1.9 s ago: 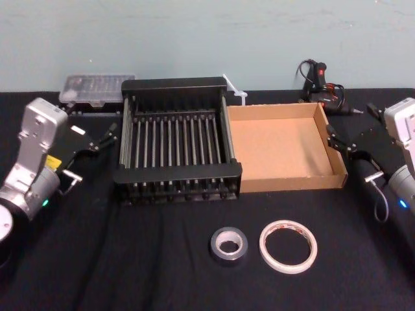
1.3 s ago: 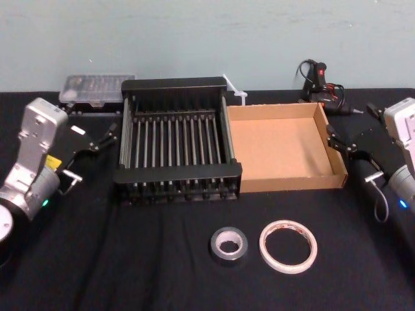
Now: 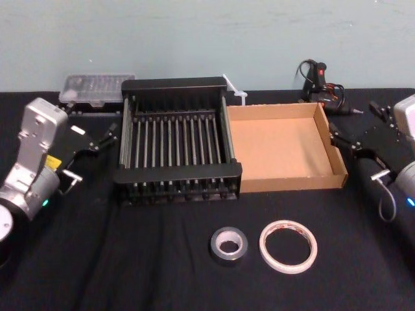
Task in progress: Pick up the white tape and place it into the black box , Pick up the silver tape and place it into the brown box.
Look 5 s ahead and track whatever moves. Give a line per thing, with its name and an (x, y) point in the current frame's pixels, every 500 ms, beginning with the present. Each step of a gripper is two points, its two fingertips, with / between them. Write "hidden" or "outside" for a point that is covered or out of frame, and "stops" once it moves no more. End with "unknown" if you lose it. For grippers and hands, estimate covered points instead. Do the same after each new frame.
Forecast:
robot's right gripper: (334, 125)/(372, 106) (337, 141)/(373, 122) (325, 179)/(359, 155) (309, 214)/(338, 189) (298, 234)/(325, 209) (291, 241)/(317, 216) (289, 243)/(315, 219) (290, 243)/(316, 219) (289, 242)/(316, 219) (289, 243)/(316, 219) (292, 239)/(312, 222)

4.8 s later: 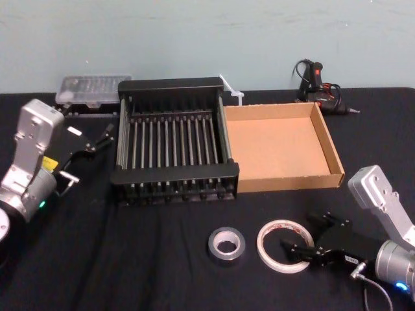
white tape roll: (288, 247) (288, 247) (289, 249) (291, 253) (295, 238) (309, 199) (298, 170) (277, 147) (248, 139) (218, 131) (203, 127)
robot's right gripper: (290, 242)/(315, 220) (296, 236)/(309, 224) (303, 232)/(306, 229) (303, 232)/(306, 230) (308, 219)/(311, 216) (325, 182)/(328, 180) (321, 151)/(324, 149) (295, 129)/(298, 127) (263, 120)/(266, 118) (236, 113)/(239, 110) (220, 109)/(223, 107)

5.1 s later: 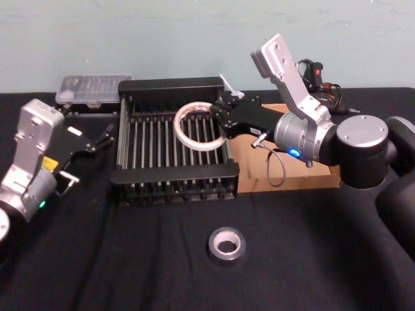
white tape roll: (200, 126) (196, 141) (196, 152) stops
robot's right gripper: (218, 108)/(221, 106) (218, 107)/(221, 104) (212, 110)/(224, 101) (205, 115)/(230, 96) (204, 115)/(233, 94) (225, 119)/(254, 99) (242, 163)/(269, 139) (238, 210)/(263, 182) (233, 234)/(256, 204) (230, 237)/(253, 208) (227, 239)/(249, 210)

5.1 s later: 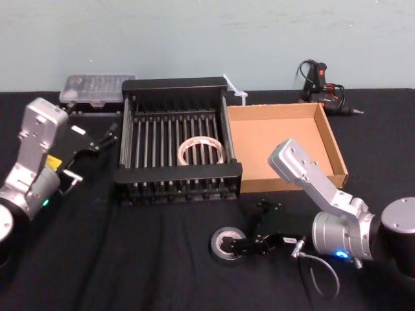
silver tape roll: (228, 246) (228, 246) (228, 246) (228, 246) (228, 244) (227, 241) (228, 240) (236, 231) (257, 203) (284, 165) (291, 144)
robot's right gripper: (226, 239)/(249, 210) (225, 238)/(248, 210) (224, 240)/(246, 212) (224, 240)/(246, 212) (225, 238)/(244, 215) (231, 231)/(239, 221) (234, 228)/(238, 223) (239, 221)/(243, 216) (264, 193)/(268, 188) (291, 154)/(296, 151) (299, 137)/(304, 134)

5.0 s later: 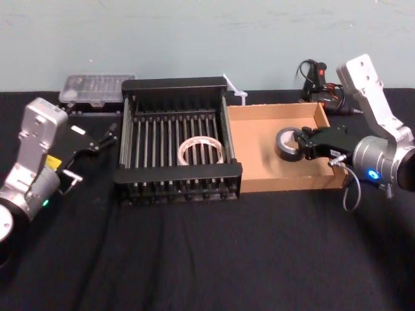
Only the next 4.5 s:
silver tape roll: (291, 144) (289, 158) (289, 163) stops
robot's right gripper: (299, 137)/(304, 134) (299, 136)/(305, 133) (291, 139)/(309, 131) (286, 141)/(318, 127) (316, 120)/(355, 104) (321, 141)/(359, 124) stops

